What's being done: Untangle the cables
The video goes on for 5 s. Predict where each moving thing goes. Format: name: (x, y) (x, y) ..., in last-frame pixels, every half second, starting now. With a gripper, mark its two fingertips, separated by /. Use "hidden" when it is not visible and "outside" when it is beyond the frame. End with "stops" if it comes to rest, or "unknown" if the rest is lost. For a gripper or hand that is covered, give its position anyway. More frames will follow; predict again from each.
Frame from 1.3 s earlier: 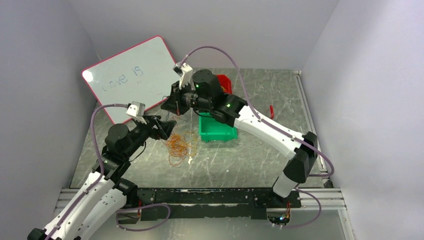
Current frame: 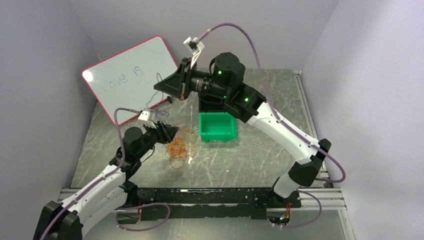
thin purple cable: (156, 103) (179, 91) (202, 80) (221, 70) (222, 67) (224, 65) (221, 65) (213, 70) (210, 76) (211, 83) (211, 85)
robot's left gripper: (171, 125)/(178, 127) (171, 128)/(177, 129) (167, 131)/(176, 132) (165, 132)/(174, 133) (161, 124)/(172, 125) (160, 121)/(172, 121) (157, 121)/(169, 121) stops
robot's right gripper: (155, 86)/(155, 85) (167, 68)/(167, 68) (204, 45)/(204, 45) (223, 42)/(223, 42) (229, 42)/(229, 42) (234, 43)/(234, 43) (223, 48)/(223, 48) (218, 53)/(218, 53) (215, 67)/(215, 67) (214, 80)/(214, 80) (213, 87)/(214, 87)

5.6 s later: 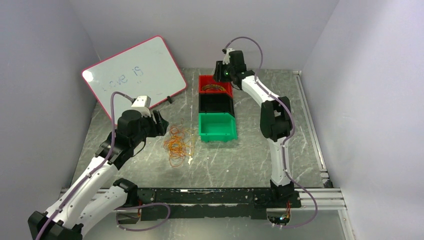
robot's left gripper: (155, 122)/(167, 122) (155, 122)/(167, 122) (159, 126)/(170, 126) (158, 127)/(169, 126) (154, 129)/(165, 127) stops
robot's right gripper: (213, 78)/(219, 78) (215, 76)/(220, 76) (208, 88)/(213, 87) (194, 125)/(197, 121) (186, 136)/(189, 132) (184, 136)/(186, 134) (186, 134)/(186, 134) (182, 126)/(184, 125) (184, 132)/(188, 128) (185, 134)/(188, 131) (188, 135)/(188, 134)

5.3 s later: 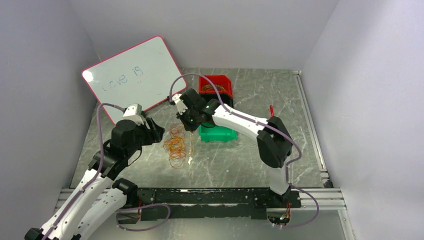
yellow cable: (185, 141) (182, 135) (180, 130) (179, 130) (178, 124) (181, 113) (180, 106) (179, 100) (203, 88) (216, 81) (218, 91)
robot's left gripper: (151, 130)/(163, 128) (152, 114)/(168, 117) (162, 106)/(177, 114) (172, 113)/(185, 122) (181, 121)/(185, 124) (183, 127)/(185, 129) (183, 133)/(186, 134) (182, 136)/(185, 137) (174, 132)/(180, 133) (172, 129)/(178, 130) (171, 129)/(177, 130)
robot's right gripper: (186, 129)/(186, 129) (180, 115)/(180, 115) (176, 113)/(176, 112) (173, 110)/(173, 110) (171, 103)/(171, 103) (175, 83)/(175, 83) (179, 63)/(179, 63) (191, 53)/(191, 53) (211, 48)/(211, 48) (227, 42)/(227, 42) (223, 60)/(223, 60)

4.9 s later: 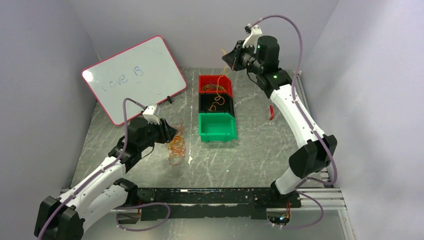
yellow cable: (218, 89) (215, 99) (212, 103) (210, 99) (213, 100) (211, 101) (212, 103) (212, 105) stops
robot's right gripper: (224, 57)/(224, 57) (217, 82)/(217, 82) (215, 88)/(215, 88) (221, 76)/(221, 76) (228, 82)/(228, 82) (230, 83)/(231, 83) (236, 88)/(237, 88) (224, 97)/(224, 97) (211, 104)/(211, 104) (210, 104)/(213, 103) (210, 97)/(216, 95)

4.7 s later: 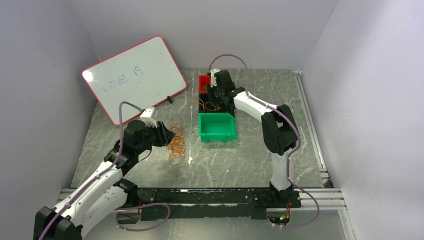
robot's left gripper: (169, 132)/(174, 133) (169, 133)/(174, 133) (169, 133)/(174, 133) (168, 132)/(174, 133) (168, 132)/(174, 133) (168, 132)/(174, 133) (168, 133)/(174, 134) (166, 134)/(173, 134) (163, 136)/(171, 135) (160, 135)/(168, 134) (164, 130)/(164, 130)
robot's right gripper: (210, 101)/(214, 99) (207, 98)/(214, 95) (196, 106)/(202, 101) (202, 103)/(202, 103) (208, 104)/(208, 103) (205, 106)/(207, 106) (204, 98)/(209, 96) (203, 102)/(209, 99) (195, 127)/(201, 125) stops

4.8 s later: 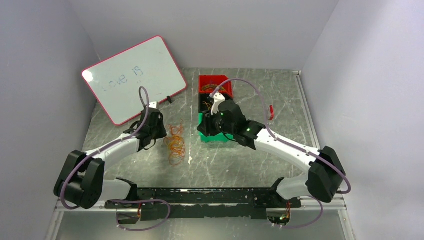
orange cable: (176, 136) (177, 132) (177, 129) (178, 126) (180, 124) (181, 121) (192, 114) (200, 109) (188, 114) (182, 117) (182, 119)
robot's left gripper: (162, 131)/(165, 131) (165, 123)/(165, 123) (169, 114)/(169, 114) (173, 120)/(173, 120) (177, 122)/(177, 122) (176, 118)/(176, 118) (171, 113)/(171, 113) (166, 107)/(166, 107) (159, 102)/(159, 102) (164, 102)/(164, 103) (169, 106)/(169, 106)
robot's right gripper: (198, 128)/(203, 126) (197, 128)/(203, 125) (192, 121)/(197, 115) (183, 124)/(186, 114) (177, 120)/(180, 111) (182, 106)/(186, 102) (212, 97)/(216, 95) (236, 101)/(240, 101) (250, 103)/(255, 103) (226, 100)/(232, 94) (195, 120)/(199, 107)

